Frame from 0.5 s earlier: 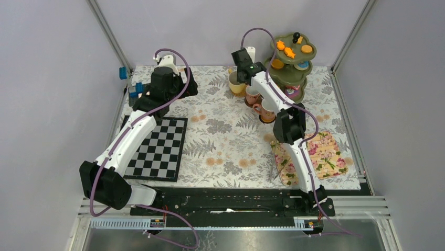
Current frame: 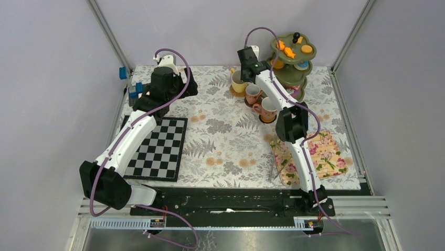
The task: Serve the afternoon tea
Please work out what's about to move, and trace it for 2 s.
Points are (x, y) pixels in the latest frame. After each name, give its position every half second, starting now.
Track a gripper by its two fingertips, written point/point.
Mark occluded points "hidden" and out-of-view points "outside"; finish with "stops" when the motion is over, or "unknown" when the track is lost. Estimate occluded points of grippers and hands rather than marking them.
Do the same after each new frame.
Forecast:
robot's left gripper: (176, 88)/(196, 84) (176, 88)/(196, 84) (176, 88)/(197, 84) (181, 89)/(200, 87) (181, 69)/(199, 67)
robot's right gripper: (248, 78)/(248, 78) (247, 78)/(248, 78) (239, 71)/(256, 70) (260, 80)/(281, 78) (329, 104)/(355, 107)

